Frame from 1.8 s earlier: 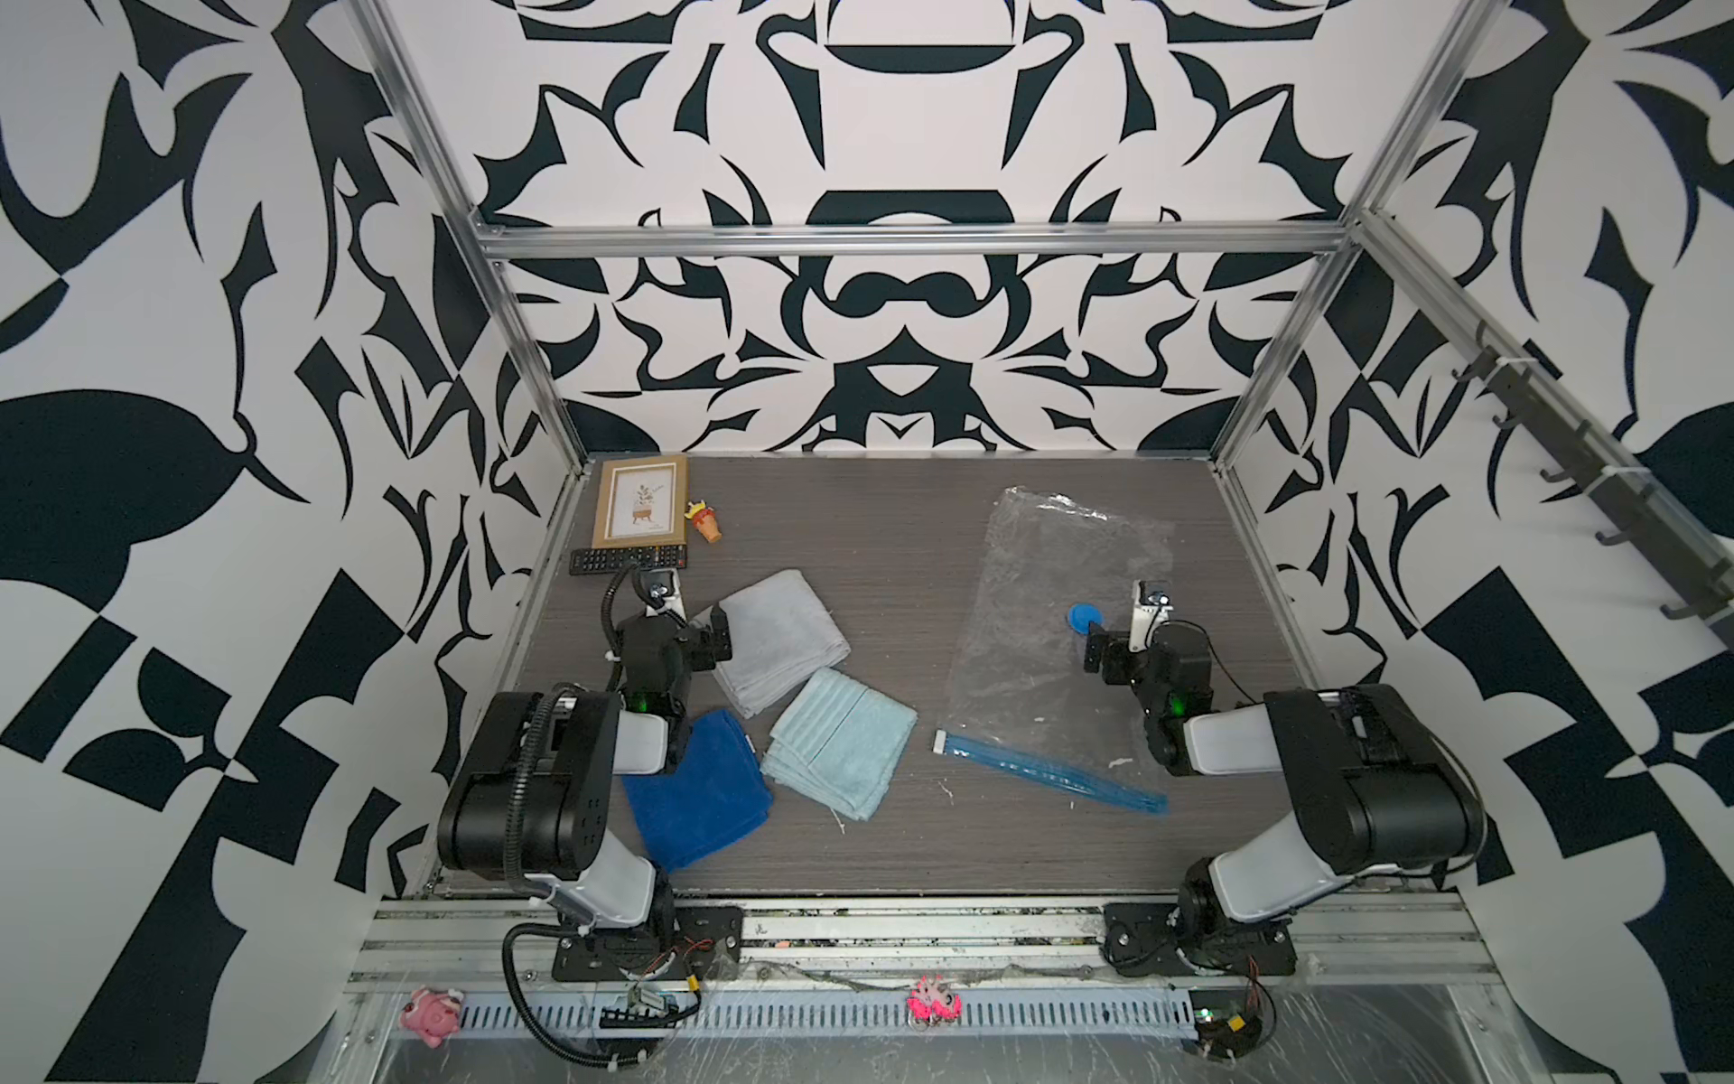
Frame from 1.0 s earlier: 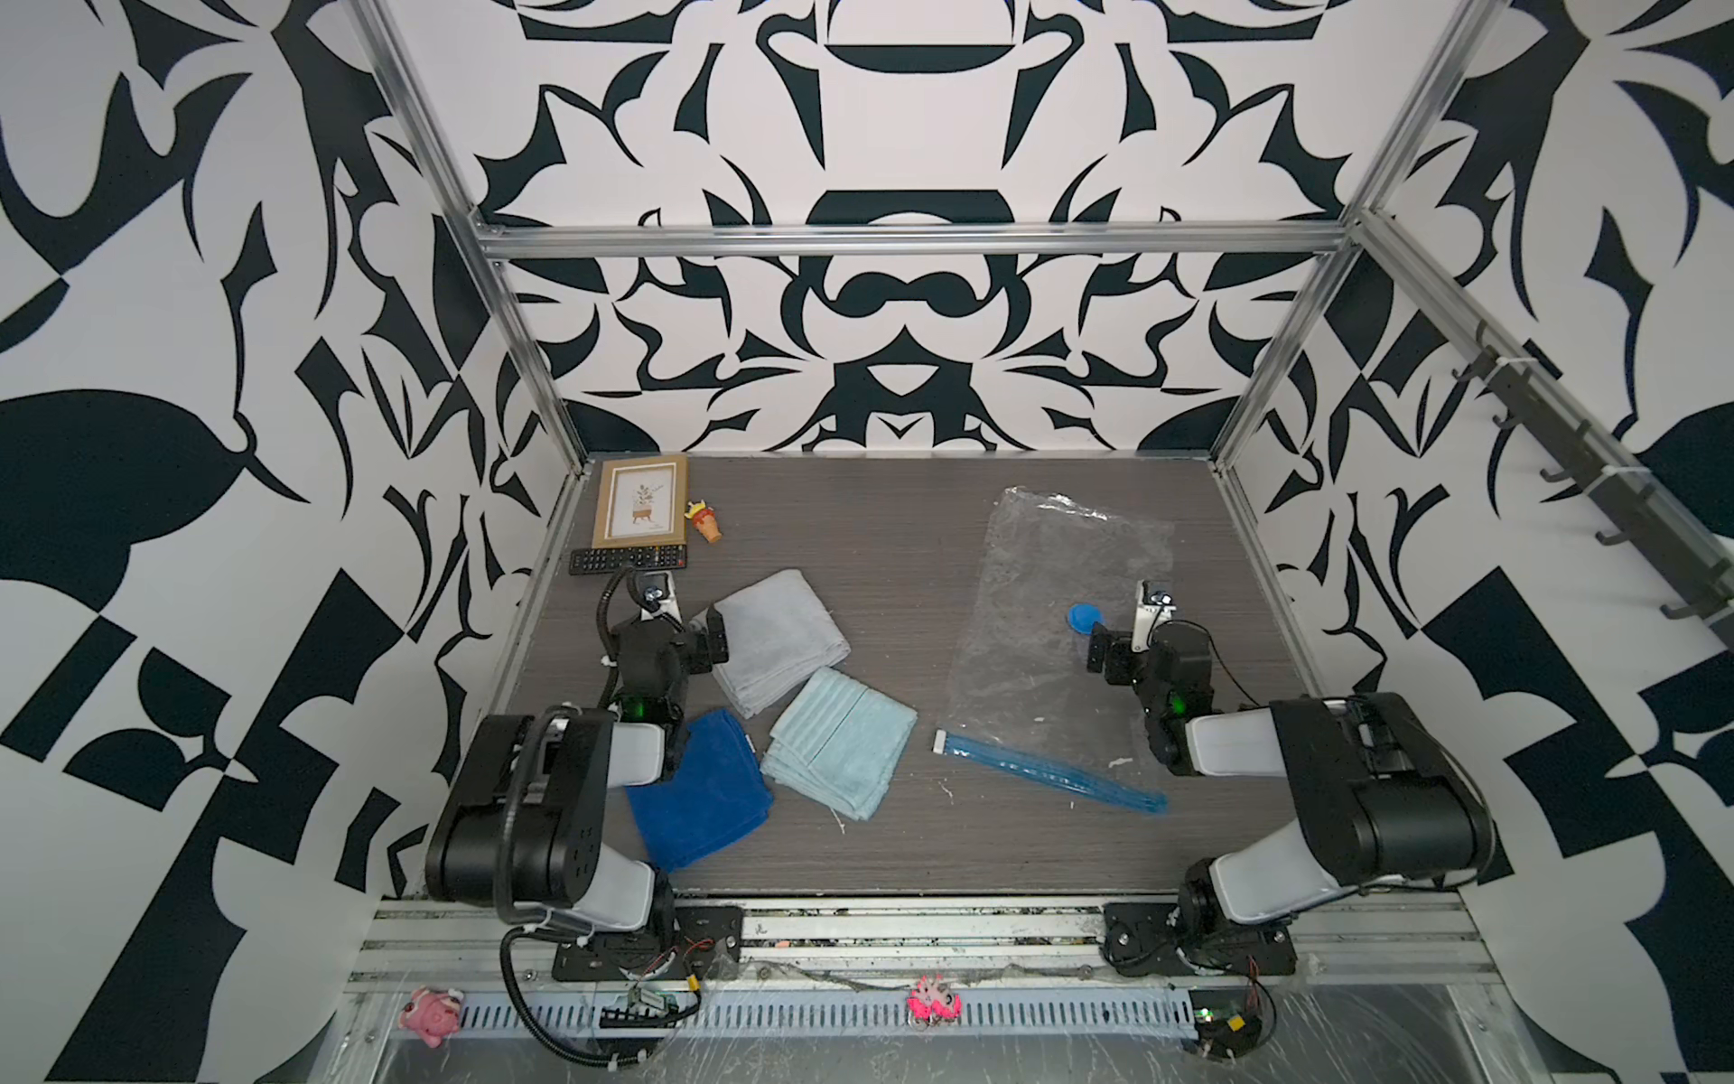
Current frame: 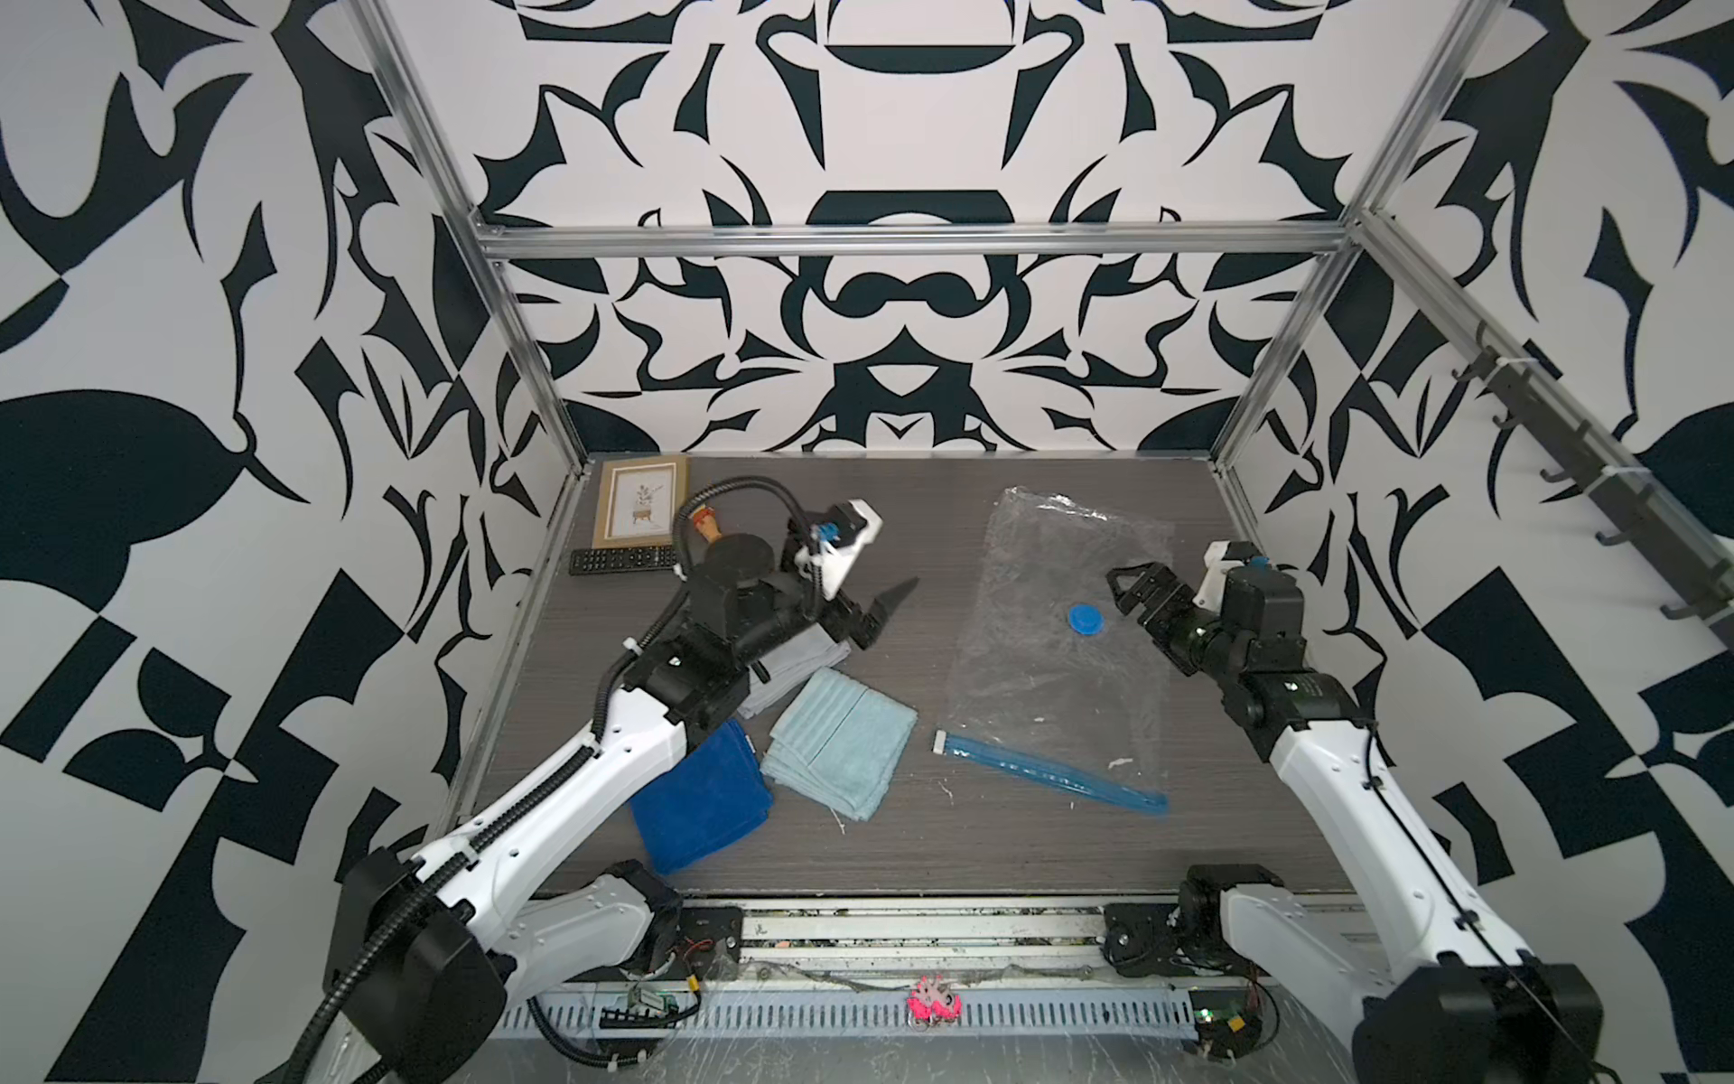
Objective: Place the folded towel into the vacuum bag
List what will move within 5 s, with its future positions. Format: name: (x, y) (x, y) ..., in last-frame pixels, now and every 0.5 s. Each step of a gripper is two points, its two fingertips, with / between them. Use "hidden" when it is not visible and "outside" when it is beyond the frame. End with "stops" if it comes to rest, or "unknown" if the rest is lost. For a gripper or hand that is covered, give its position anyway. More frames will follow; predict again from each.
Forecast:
clear vacuum bag with blue zipper: (1062, 645) (1062, 645) (1062, 645) (1066, 636) (1071, 619) (1073, 603) (1067, 567) (1060, 554) (1057, 553) (1053, 557) (1040, 562)
left gripper: (848, 537)/(918, 577) (960, 688)/(978, 738) (1032, 767)/(1024, 797) (1056, 760)/(1052, 778) (1078, 745)/(1077, 755) (1086, 722)/(1086, 730) (1067, 648)/(1067, 656) (1059, 615)/(1059, 623) stops
right gripper: (1108, 575)/(1154, 564) (1091, 591)/(1133, 629) (1103, 591)/(1138, 648) (1106, 594)/(1140, 651) (1112, 598)/(1144, 655) (1126, 589)/(1156, 642) (1132, 615)/(1162, 665) (1109, 638)/(1137, 686) (1070, 631)/(1105, 672) (1081, 628)/(1109, 663) (1085, 635)/(1104, 655)

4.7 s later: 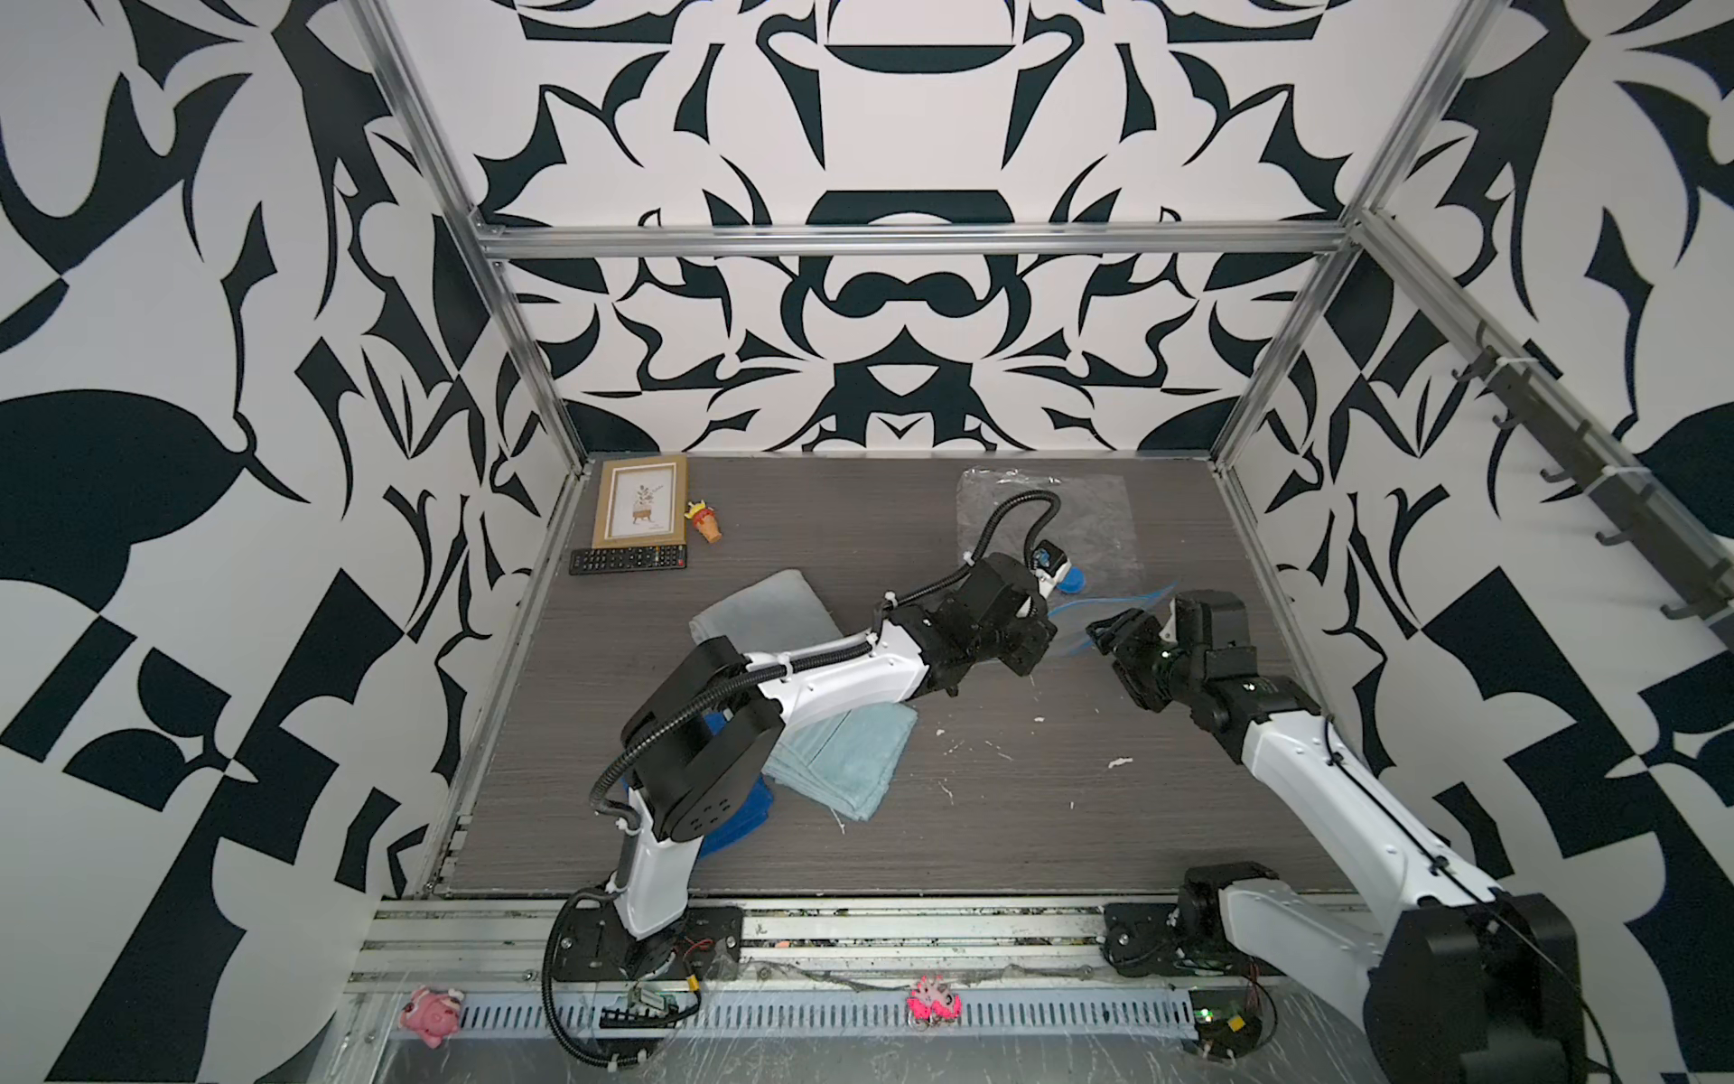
right gripper: (1087, 626)/(1111, 659) (1085, 640)/(1099, 652) (1090, 641)/(1096, 646) (1081, 632)/(1087, 637) stops

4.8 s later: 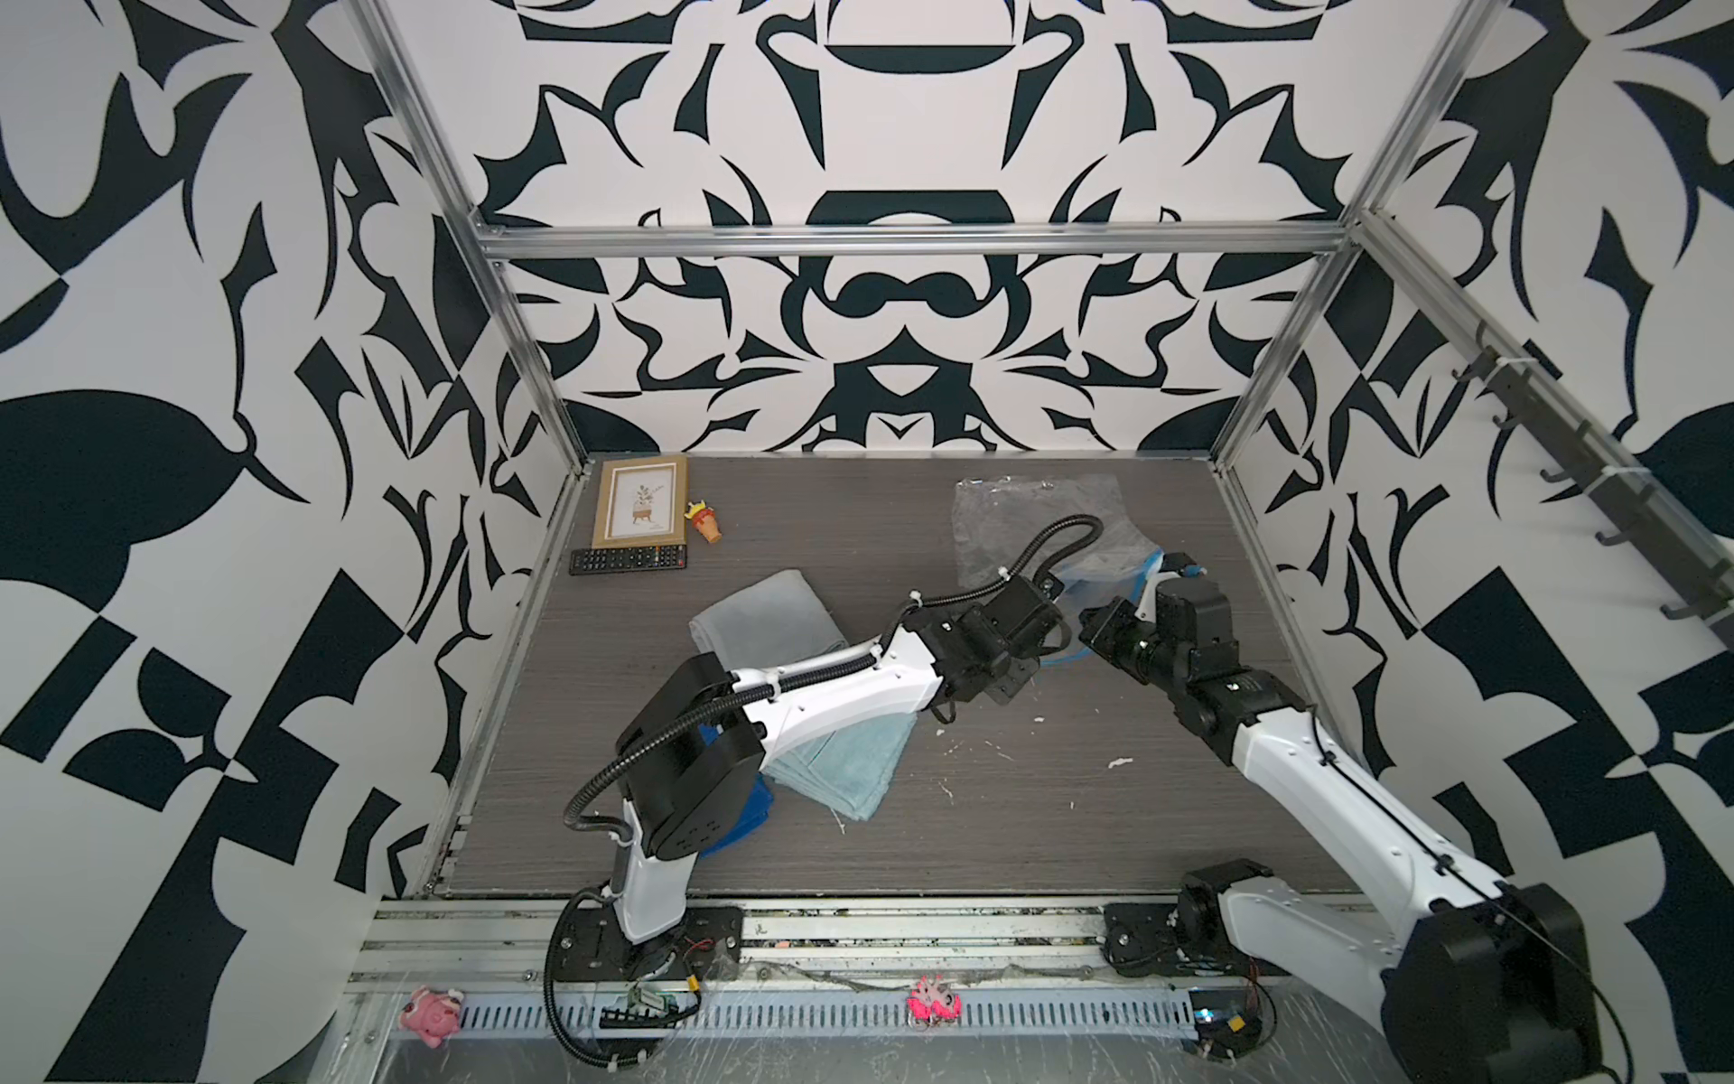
clear vacuum bag with blue zipper: (1049, 564) (1022, 551) (1019, 553) (1002, 558) (1008, 564) (1020, 568) (1033, 529) (1032, 494) (1021, 484) stops
left gripper: (1049, 610)/(1051, 618) (1063, 622)/(1065, 630) (1057, 618)/(1059, 626) (1038, 602)/(1040, 610) (1032, 599)/(1035, 607) (1030, 589)/(1033, 597) (1011, 538)/(1012, 546) (981, 494)/(981, 502) (958, 481)/(958, 489) stops
right gripper: (1081, 615)/(1084, 626) (1079, 617)/(1082, 628) (1084, 621)/(1087, 640) (1076, 588)/(1089, 618) (1095, 577)/(1111, 615) (1099, 572)/(1118, 613) (1001, 634)/(1035, 676) (906, 671)/(944, 713) (847, 650)/(872, 691) (820, 631)/(834, 671) (827, 642)/(834, 661)

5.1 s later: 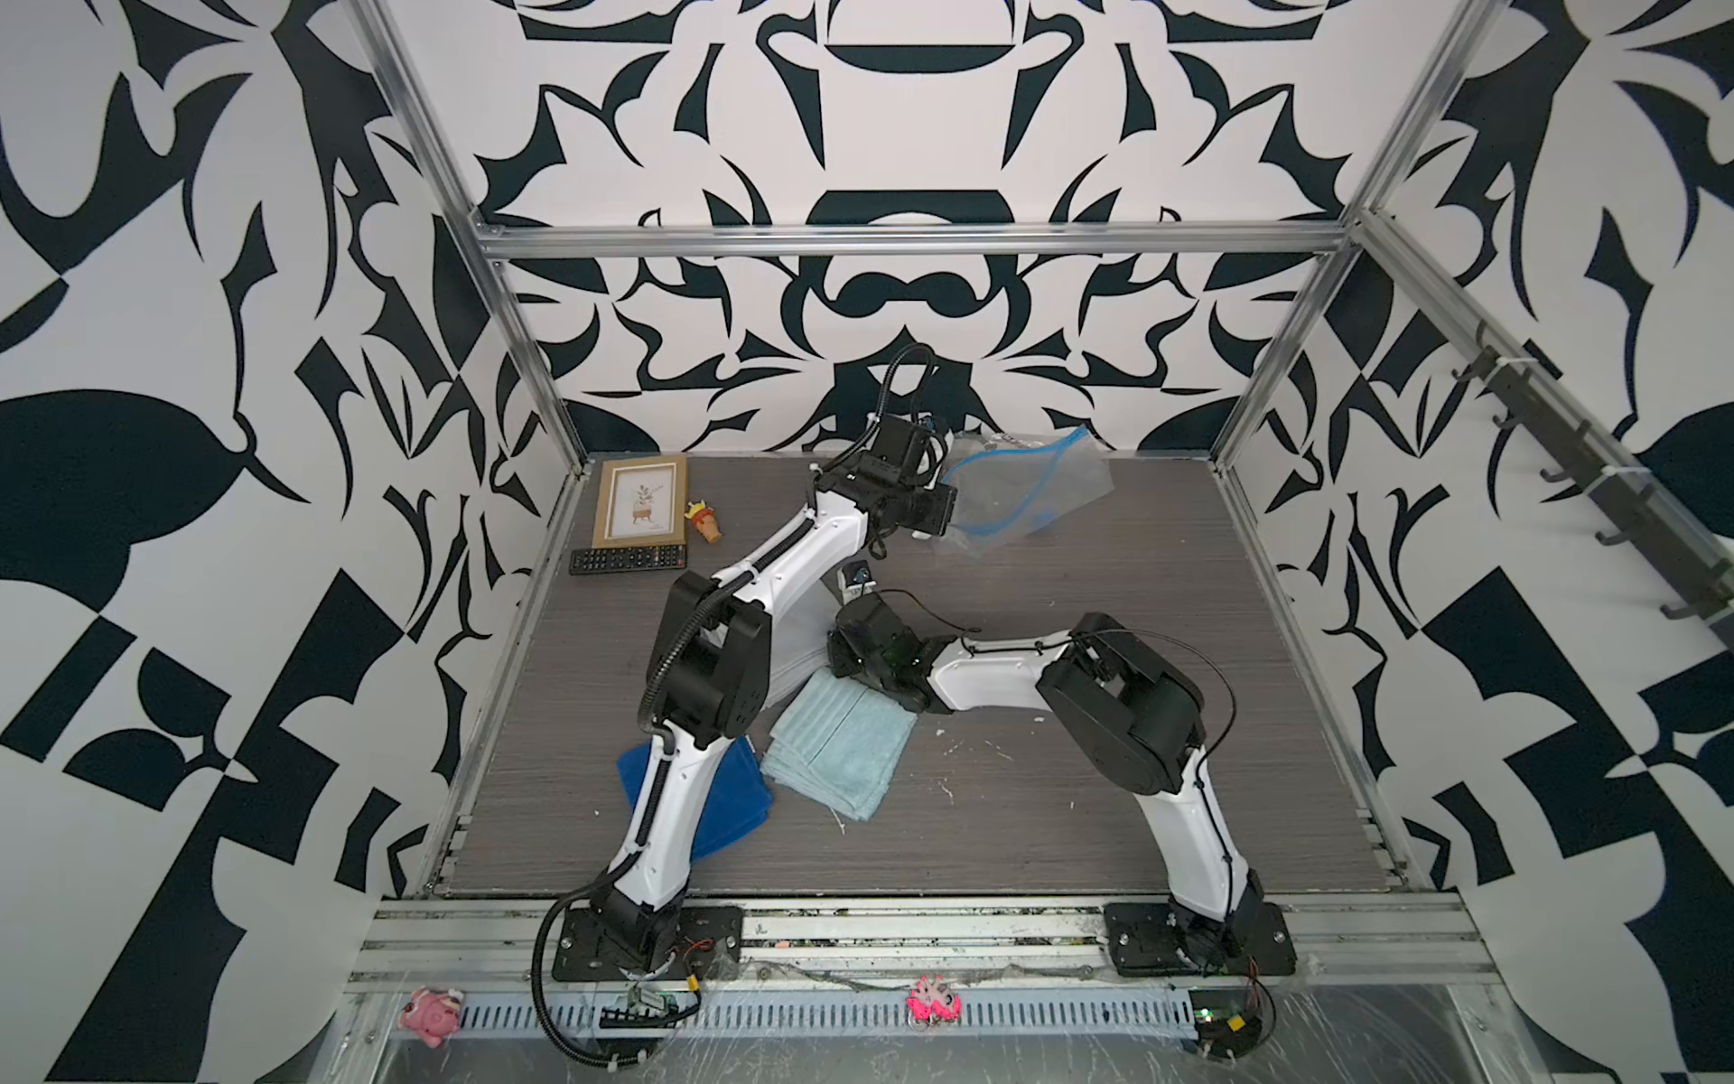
clear vacuum bag with blue zipper: (1021, 482) (1019, 480) (1014, 475) (1002, 485) (1019, 512) (1036, 534) (1006, 548) (922, 557) (880, 554) stops
folded grey towel: (780, 634) (843, 610) (915, 629) (994, 648) (1030, 652) stops
left gripper: (954, 480)/(954, 488) (952, 480)/(952, 488) (946, 473)/(946, 481) (943, 477)/(943, 485) (967, 504)/(967, 512) (985, 539)/(985, 547) (957, 569)/(957, 577) (928, 591)/(928, 599) (920, 607)/(920, 615) (927, 612)/(927, 620) (939, 617)/(939, 625)
right gripper: (829, 645)/(835, 659) (888, 633)/(891, 644) (962, 651)/(965, 662) (1046, 667)/(1049, 678) (1103, 640)/(1104, 671) (1119, 602)/(1122, 648) (1083, 580)/(1101, 623) (1005, 559)/(1036, 607) (969, 530)/(1004, 577) (981, 521)/(1014, 567) (988, 527)/(1023, 574)

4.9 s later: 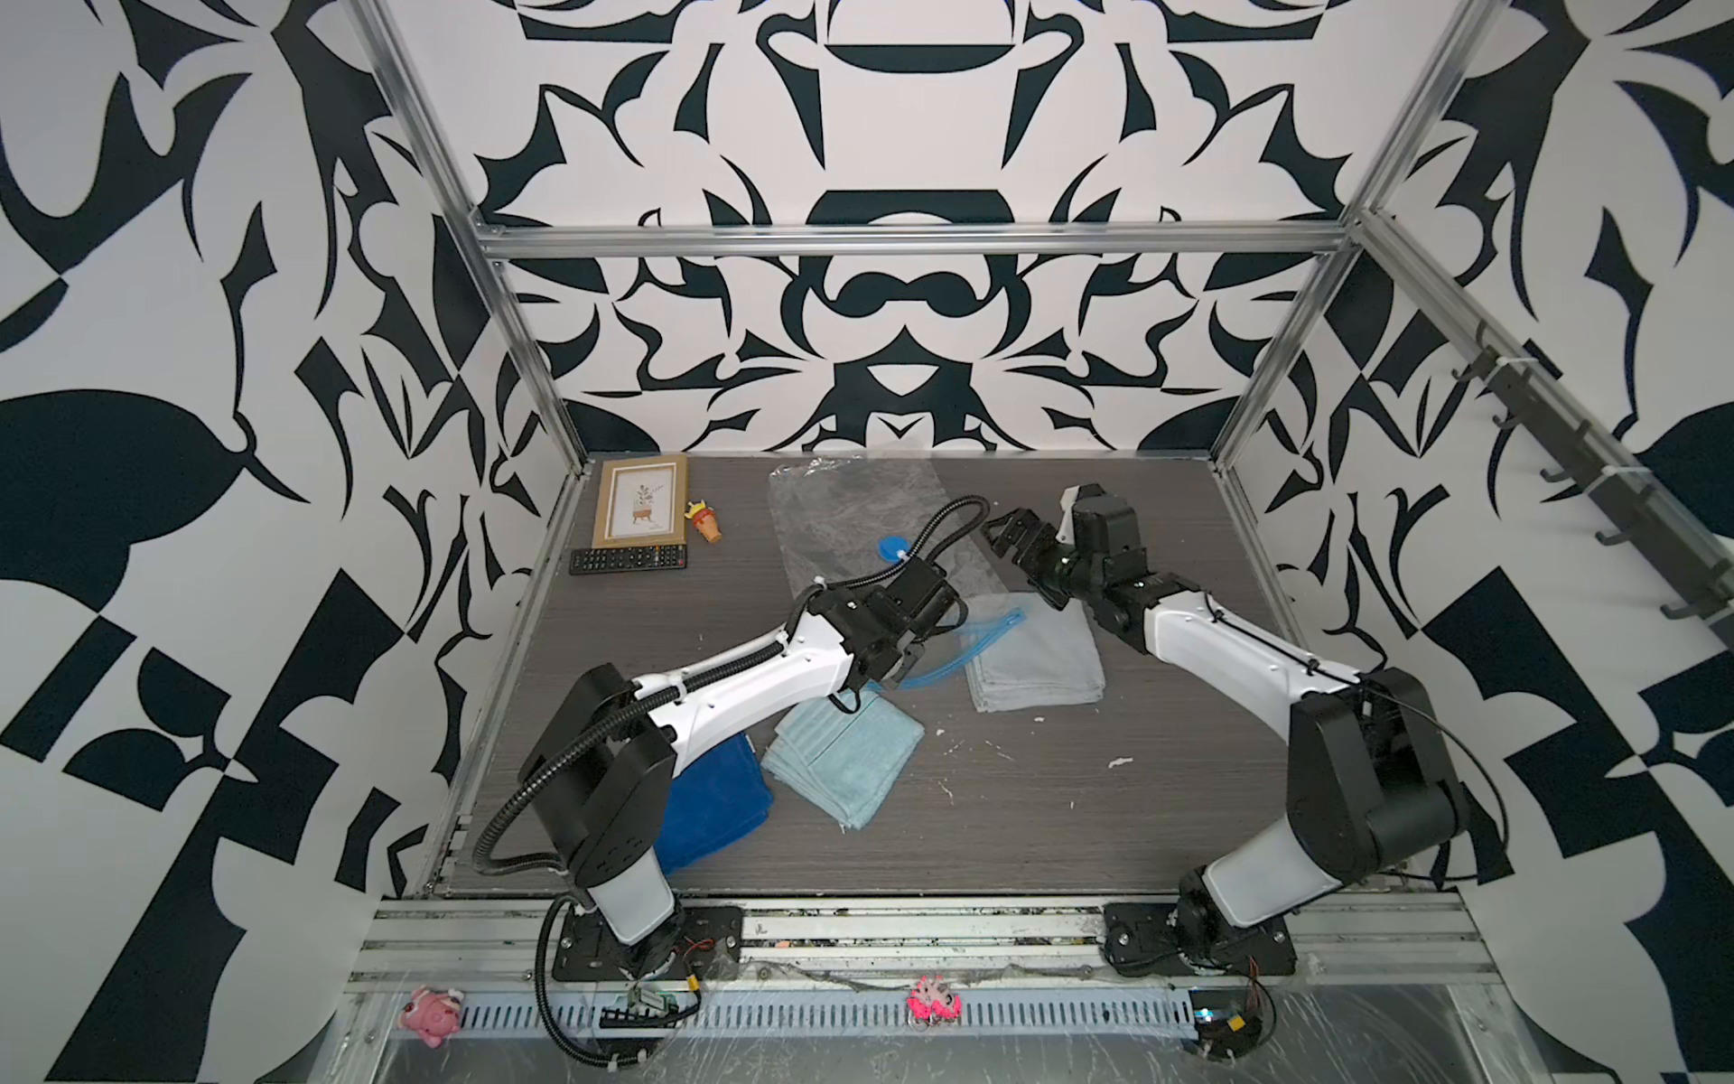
clear vacuum bag with blue zipper: (883, 564) (883, 564) (912, 554) (944, 545) (952, 541) (899, 532) (884, 530) (888, 535) (886, 539) (894, 542) (899, 545)
left gripper: (937, 615)/(937, 623) (949, 628)/(949, 636) (964, 612)/(964, 621) (975, 589)/(975, 598) (983, 579)/(983, 587) (1013, 577)/(1013, 585) (1009, 570)/(1009, 578) (994, 562)/(994, 571) (989, 566)/(989, 574) (973, 586)/(973, 594) (954, 602)/(954, 610)
right gripper: (986, 526)/(1021, 572) (997, 539)/(1032, 587) (1017, 575)/(1049, 615) (1009, 596)/(1034, 630) (990, 598)/(1008, 627) (1002, 587)/(1012, 609) (1000, 581)/(1008, 600) (992, 580)/(1000, 599) (988, 576)/(996, 594) (982, 568)/(988, 584) (978, 564)/(981, 579)

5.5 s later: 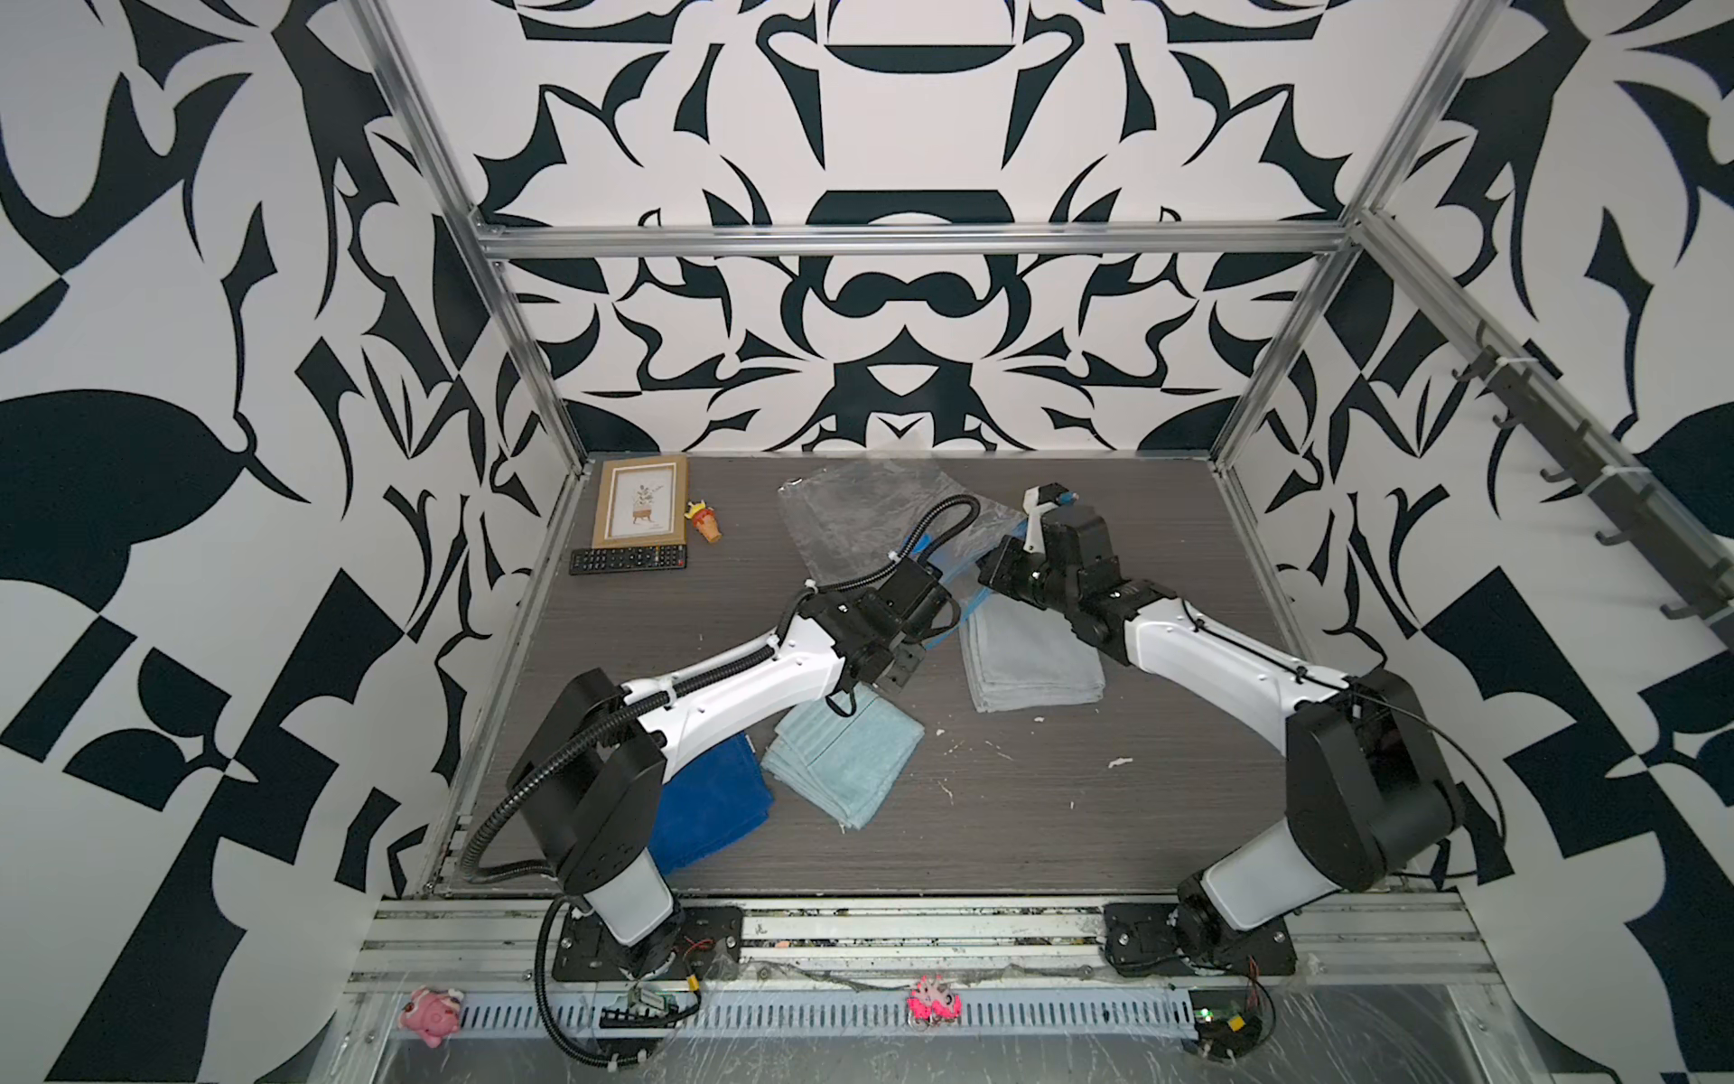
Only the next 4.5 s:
clear vacuum bag with blue zipper: (897, 545) (903, 537) (876, 532) (861, 531) (872, 526) (883, 520) stops
left gripper: (937, 602)/(937, 610) (939, 594)/(939, 602) (942, 589)/(942, 597) (949, 590)/(949, 598) (959, 584)/(959, 592) (964, 578)/(964, 586) (960, 571)/(960, 579) stops
right gripper: (978, 564)/(981, 577) (974, 560)/(979, 575) (966, 558)/(973, 576) (980, 555)/(996, 582) (1032, 587)/(1059, 633) (1051, 631)/(1076, 708) (1033, 637)/(1053, 727) (1021, 633)/(1038, 719) (1017, 641)/(1031, 711) (1016, 648)/(1027, 705)

